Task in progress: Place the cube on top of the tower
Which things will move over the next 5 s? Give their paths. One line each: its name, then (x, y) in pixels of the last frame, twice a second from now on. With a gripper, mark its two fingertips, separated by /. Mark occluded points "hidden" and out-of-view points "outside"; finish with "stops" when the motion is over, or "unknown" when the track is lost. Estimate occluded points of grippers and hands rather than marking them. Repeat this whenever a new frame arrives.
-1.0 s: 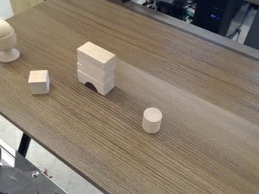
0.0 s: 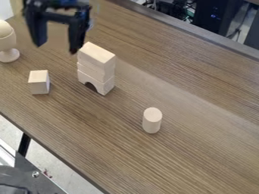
small wooden cube: (39, 82) (39, 82) (39, 82) (39, 82) (39, 82) (38, 75) (41, 45) (60, 30) (80, 15) (91, 20) (97, 23)
black robot gripper: (40, 45)/(73, 53) (24, 57)/(59, 62) (16, 67)/(51, 71) (18, 75)/(52, 80) (22, 84)/(51, 88) (25, 85)/(47, 86) (27, 56)/(50, 57) (45, 38)/(65, 41) (62, 21)/(81, 26) (73, 24)/(91, 31) (79, 26)/(95, 34)

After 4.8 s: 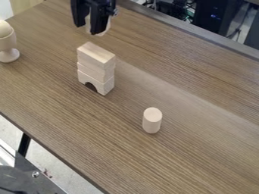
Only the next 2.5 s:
small wooden cube: (98, 23) (96, 24) (94, 28) (92, 32) (92, 36) (92, 43)
black robot gripper: (80, 26)/(96, 34) (78, 26)/(94, 35) (74, 28)/(90, 38) (73, 32)/(88, 43) (73, 36)/(88, 47) (73, 42)/(89, 53)

